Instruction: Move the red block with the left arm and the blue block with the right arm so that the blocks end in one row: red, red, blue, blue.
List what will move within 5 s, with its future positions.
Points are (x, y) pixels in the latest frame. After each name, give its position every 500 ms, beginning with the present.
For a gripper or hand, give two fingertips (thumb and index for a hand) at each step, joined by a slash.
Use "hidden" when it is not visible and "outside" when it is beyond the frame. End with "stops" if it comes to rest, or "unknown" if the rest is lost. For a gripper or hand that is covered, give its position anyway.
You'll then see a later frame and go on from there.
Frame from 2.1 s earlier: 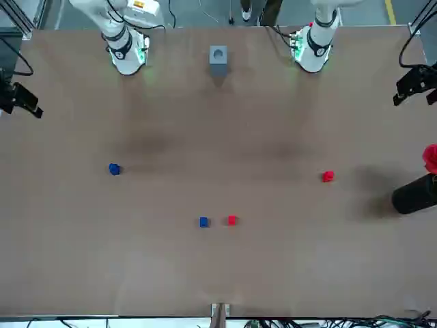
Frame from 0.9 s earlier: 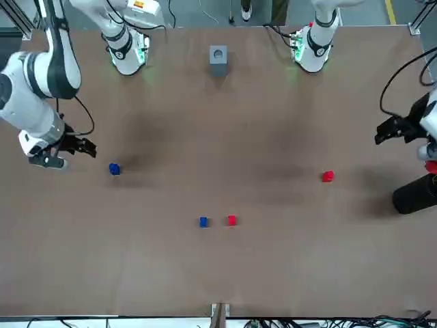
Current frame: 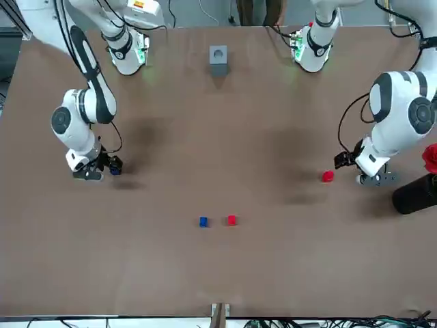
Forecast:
blue block: (115, 169) (115, 169) (115, 169) (115, 169) (115, 169) (114, 169) (114, 169) (119, 176) (130, 183) (142, 193) (154, 203)
red block: (328, 176) (328, 176) (328, 177) (328, 177) (328, 177) (323, 182) (313, 188) (300, 195) hidden hidden hidden
left gripper: (119, 172)/(106, 169) (118, 172)/(108, 171) (118, 172)/(109, 170) (118, 171)/(110, 169) (117, 170)/(110, 169) (117, 170)/(110, 169) (116, 169)/(109, 168) (122, 176)/(115, 174) (132, 183)/(124, 181) (144, 193)/(137, 191) (157, 203)/(149, 201)
right gripper: (336, 168)/(352, 167) (327, 173)/(341, 172) (326, 174)/(337, 174) (326, 175)/(335, 175) (326, 176)/(334, 176) (320, 180)/(329, 180) (311, 187)/(319, 187) (296, 195)/(304, 196) (287, 205)/(295, 207) (271, 210)/(279, 212) (261, 214)/(269, 216)
human hand: outside (277, 22)/(279, 25) (276, 17)/(278, 21) (275, 12)/(277, 16) (275, 9)/(277, 13) (275, 8)/(278, 12) stops

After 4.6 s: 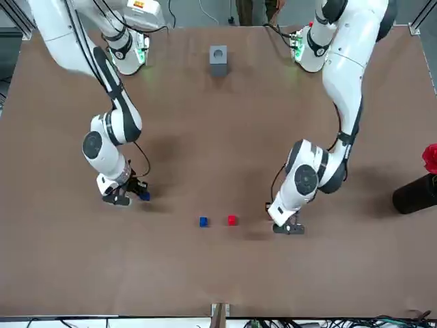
blue block: (145, 195) (156, 205) (164, 213) (170, 218) (175, 219) (178, 218) stops
left gripper: (147, 195)/(139, 193) (160, 205)/(151, 202) (169, 215)/(160, 211) (174, 221)/(165, 217) (180, 221)/(170, 217) (184, 220)/(172, 216) (187, 218)/(172, 214) (166, 203)/(146, 199) (109, 168)/(84, 162) (59, 132)/(30, 130) (43, 104)/(11, 106)
right gripper: (268, 210)/(276, 213) (259, 215)/(268, 217) (255, 219)/(263, 221) (254, 222)/(265, 223) (259, 216)/(276, 219) (291, 186)/(312, 188) (336, 142)/(364, 143) (366, 118)/(398, 118) (373, 125)/(405, 124) (373, 126)/(405, 126) (377, 125)/(409, 125)

